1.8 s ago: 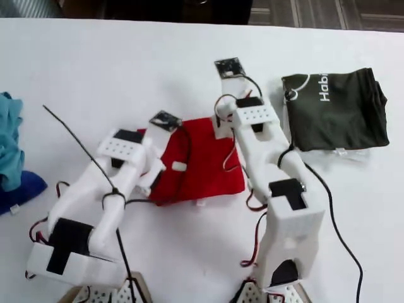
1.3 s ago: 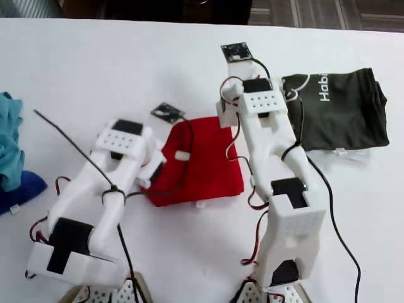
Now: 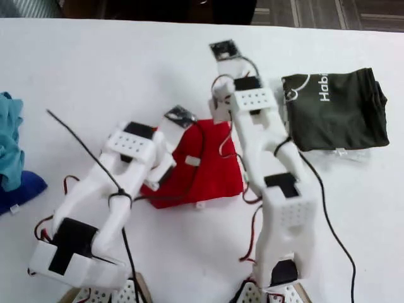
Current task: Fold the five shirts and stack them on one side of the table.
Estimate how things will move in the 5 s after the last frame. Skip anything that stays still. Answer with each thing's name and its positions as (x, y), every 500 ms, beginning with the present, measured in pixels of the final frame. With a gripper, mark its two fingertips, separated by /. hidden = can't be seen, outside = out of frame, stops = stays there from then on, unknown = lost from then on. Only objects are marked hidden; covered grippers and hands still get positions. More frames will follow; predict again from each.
left gripper: (157, 186)/(151, 183) (151, 155)/(144, 153) (146, 143)/(140, 142) (126, 137)/(120, 136) (102, 131)/(96, 131) (89, 124)/(82, 125) (86, 121)/(79, 122) stops
right gripper: (218, 122)/(225, 121) (227, 169)/(234, 168) (232, 193)/(238, 191) (227, 180)/(234, 178) (220, 161)/(227, 159) (212, 156)/(225, 152) (208, 156)/(225, 151) (209, 153)/(228, 149) (203, 148)/(223, 143) (199, 152)/(219, 147) (203, 157)/(216, 154)

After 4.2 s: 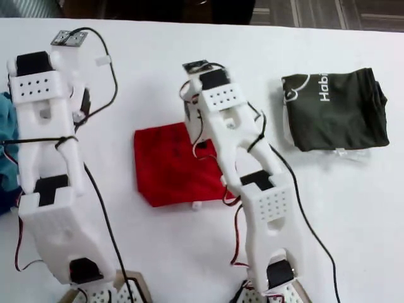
red shirt: (186, 162) (186, 162) (186, 163) (187, 163) (231, 116) (300, 97) (325, 102) (329, 102) (332, 103) stops
left gripper: (85, 121)/(79, 122) (85, 121)/(79, 122) (85, 121)/(79, 121) (69, 109)/(63, 109) (76, 119)/(69, 119) (76, 119)/(69, 119) (76, 119)/(69, 119) (76, 119)/(69, 119) (75, 119)/(68, 119) (65, 120)/(59, 121) (45, 124)/(38, 126)
right gripper: (198, 146)/(218, 141) (200, 156)/(220, 151) (205, 158)/(214, 155) (208, 156)/(215, 153) (243, 115)/(249, 112) (312, 107)/(318, 105) (346, 107)/(352, 106) (352, 109)/(359, 107) (361, 108)/(375, 111) (369, 110)/(387, 115) (366, 123)/(383, 129)

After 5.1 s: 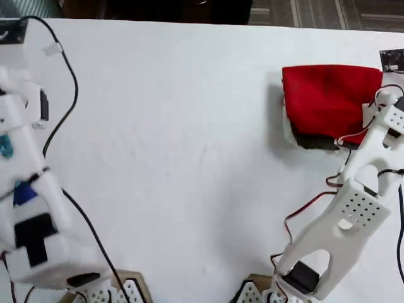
teal shirt: (9, 140) (9, 140) (9, 140) (24, 128) (54, 124) (140, 153) (142, 147) (140, 146) (140, 146) (142, 144) (169, 155)
left gripper: (41, 125)/(34, 127) (3, 165)/(0, 173) (27, 175)/(6, 180) (70, 140)/(57, 142) (114, 114)/(106, 114) (159, 124)/(144, 120) (122, 113)/(95, 113) (85, 117)/(59, 123) (90, 115)/(64, 122) (105, 117)/(79, 120) (142, 110)/(118, 108)
right gripper: (365, 126)/(383, 132) (375, 105)/(393, 111) (343, 106)/(368, 111) (322, 159)/(345, 165) (303, 203)/(325, 209) (299, 210)/(320, 214) (277, 205)/(299, 207) (229, 201)/(249, 193) (222, 194)/(237, 187) (242, 173)/(250, 171) (273, 175)/(279, 172)

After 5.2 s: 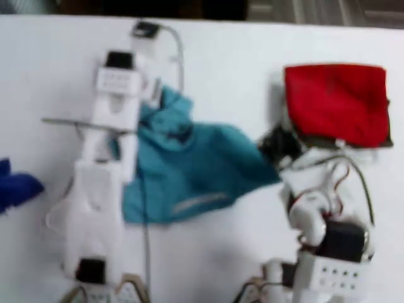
teal shirt: (182, 162) (184, 164) (182, 160) (182, 157) (176, 163) (165, 179) (165, 185) (168, 185) (168, 186) (169, 168) (176, 146)
left gripper: (159, 109)/(136, 105) (150, 128)/(141, 124) (121, 130)/(113, 128) (99, 150)/(92, 149) (98, 184)/(81, 181) (120, 162)/(92, 159) (146, 138)/(120, 134) (156, 139)/(135, 134) (148, 145)/(139, 141) (137, 118)/(129, 116) (126, 93)/(119, 92)
right gripper: (283, 184)/(289, 181) (280, 194)/(286, 191) (288, 150)/(294, 148) (288, 100)/(295, 98) (270, 78)/(277, 75) (267, 132)/(273, 129) (276, 176)/(282, 174) (279, 188)/(285, 185) (280, 187)/(286, 184) (285, 154)/(292, 151) (293, 112)/(299, 109)

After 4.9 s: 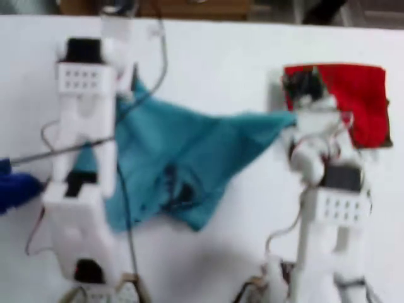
teal shirt: (170, 155) (197, 110) (189, 114) (182, 144) (174, 175) (174, 176) (174, 177) (173, 167) (170, 137) (165, 112) (160, 118)
left gripper: (129, 97)/(122, 95) (116, 80)/(109, 80) (77, 92)/(70, 93) (84, 146)/(77, 145) (92, 199)/(83, 197) (104, 184)/(94, 181) (117, 168)/(105, 164) (121, 144)/(110, 141) (112, 108)/(105, 108) (99, 96)/(92, 97) (93, 114)/(78, 115)
right gripper: (290, 127)/(296, 124) (306, 52)/(312, 50) (297, 68)/(303, 66) (275, 142)/(282, 140) (254, 217)/(261, 214) (248, 199)/(257, 196) (242, 182)/(252, 178) (239, 156)/(250, 152) (244, 117)/(251, 115) (254, 103)/(266, 101) (258, 135)/(277, 132)

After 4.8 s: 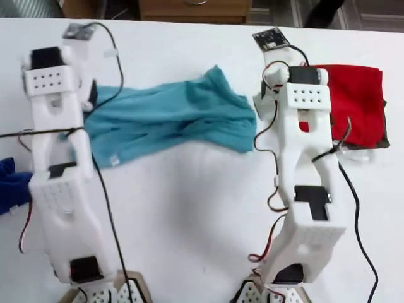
left gripper: (91, 109)/(83, 110) (96, 121)/(71, 123) (98, 132)/(79, 133) (101, 144)/(88, 142) (111, 144)/(90, 143) (102, 174)/(80, 164) (106, 178)/(89, 172) (104, 169)/(91, 164) (103, 160)/(92, 156) (101, 151)/(94, 148) (97, 182)/(89, 177)
right gripper: (260, 117)/(279, 114) (254, 162)/(275, 158) (256, 181)/(274, 177) (258, 201)/(272, 197) (259, 213)/(271, 208) stops

